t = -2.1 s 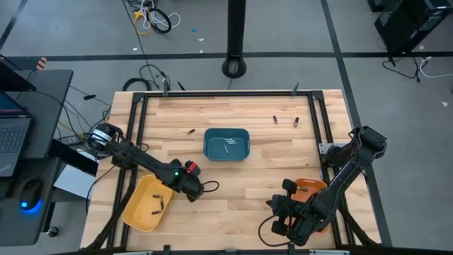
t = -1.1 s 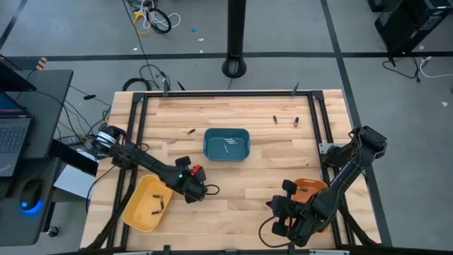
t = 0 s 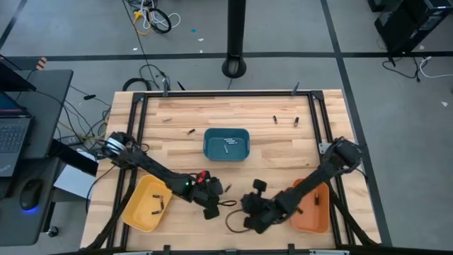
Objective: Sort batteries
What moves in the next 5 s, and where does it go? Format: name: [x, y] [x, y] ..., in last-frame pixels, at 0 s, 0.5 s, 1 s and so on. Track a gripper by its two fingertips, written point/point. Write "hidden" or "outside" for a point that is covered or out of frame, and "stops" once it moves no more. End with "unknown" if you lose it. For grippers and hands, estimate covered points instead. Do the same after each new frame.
silver battery: [166, 120] [165, 112] [164, 106] [163, 102] stops
robot's right gripper: [241, 200]/[241, 199] [234, 194]/[234, 194] [240, 192]/[240, 190] [232, 189]/[231, 183] [235, 187]/[234, 181] [235, 187]/[234, 185] [234, 188]/[234, 187] [230, 202]/[231, 190] [225, 205]/[227, 189] [225, 202]/[227, 186] [226, 201]/[227, 187]

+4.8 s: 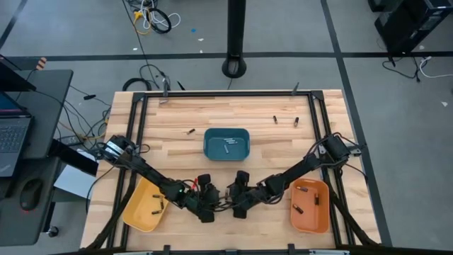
black and copper battery: [226, 193] [229, 193] [231, 194] [236, 193] [243, 196] [244, 196] [241, 194] [240, 193] [239, 193] [237, 193] hidden
robot's left gripper: [220, 191]/[221, 202] [220, 191]/[221, 202] [221, 192]/[222, 202] [226, 197]/[227, 208] [238, 204]/[236, 216] [236, 189]/[233, 197] [241, 190]/[239, 198] [246, 190]/[243, 198] [247, 194]/[246, 197] [246, 196]/[245, 198] [240, 192]/[239, 194]
robot's right gripper: [226, 201]/[228, 187] [225, 202]/[226, 189] [226, 202]/[226, 193] [236, 197]/[236, 188] [243, 202]/[243, 191] [242, 202]/[242, 191] [238, 198]/[239, 188] [238, 197]/[238, 187] [238, 197]/[238, 187] [237, 199]/[239, 184] [250, 193]/[253, 178]

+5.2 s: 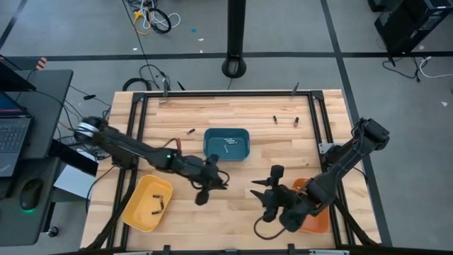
robot's left gripper: [228, 187]/[227, 189] [191, 190]/[191, 192] [151, 202]/[151, 204] [151, 197]/[150, 199] [148, 192]/[148, 195] [146, 199]/[145, 206] [184, 189]/[184, 190] [212, 172]/[212, 172] [209, 137]/[209, 137] [195, 129]/[195, 131] [187, 129]/[191, 134]
robot's right gripper: [251, 190]/[252, 181] [243, 184]/[243, 184] [245, 182]/[245, 182] [244, 182]/[244, 182] [242, 178]/[242, 178] [240, 175]/[240, 175] [248, 167]/[248, 167] [258, 161]/[258, 161] [256, 148]/[256, 147] [259, 133]/[259, 131] [258, 133]/[258, 131]

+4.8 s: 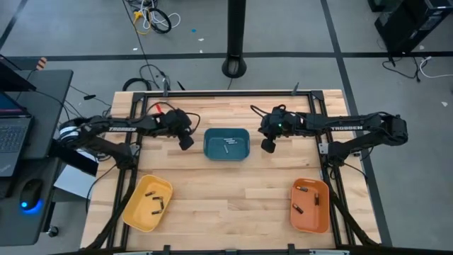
robot's left gripper: [188, 128]/[190, 133] [188, 130]/[191, 135] [191, 136]/[192, 137] [190, 135]/[190, 136] [191, 137]/[192, 138] [188, 142]/[188, 142] [182, 148]/[183, 150] stops
robot's right gripper: [258, 131]/[259, 130] [258, 135]/[258, 134] [258, 140]/[258, 138] stops

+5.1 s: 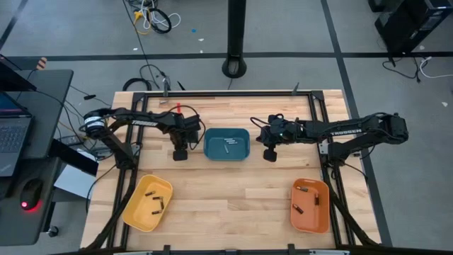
robot's left gripper: [184, 149]/[184, 150] [185, 149]/[185, 150] [182, 153]/[181, 154] [172, 173]/[172, 174] [156, 205]/[156, 206] [153, 208]/[153, 209] [152, 205]/[153, 209] [163, 206]/[164, 210] [202, 172]/[202, 172] [211, 142]/[211, 142] [210, 134]/[210, 135]
robot's right gripper: [256, 141]/[256, 139] [256, 141]/[256, 139] [256, 141]/[256, 139] [256, 141]/[256, 139] [254, 140]/[255, 139] [253, 141]/[253, 139] [253, 141]/[253, 139] [253, 141]/[253, 139] [264, 137]/[265, 136] [281, 151]/[281, 149] [284, 148]/[286, 146]

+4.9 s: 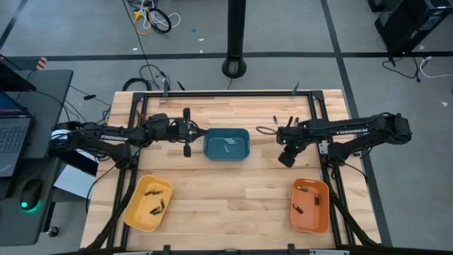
black and copper battery: [275, 120] hidden hidden hidden hidden hidden hidden hidden [239, 128] [240, 133] [241, 140]
robot's left gripper: [210, 132]/[210, 133] [212, 133]/[212, 133] [212, 130]/[212, 131] [207, 111]/[207, 111] [207, 110]/[207, 111] [205, 112]/[205, 112] [206, 112]/[206, 112] [209, 114]/[209, 114] [214, 121]/[213, 123] [229, 128]/[228, 137] [243, 133]/[241, 142]
robot's right gripper: [287, 153]/[288, 151] [271, 118]/[275, 116] [272, 119]/[279, 116] [270, 117]/[276, 113] [274, 123]/[280, 121] [276, 125]/[277, 124] [273, 127]/[274, 126] [262, 121]/[263, 120] [242, 127]/[243, 126] [241, 138]/[241, 136] [242, 142]/[242, 140]

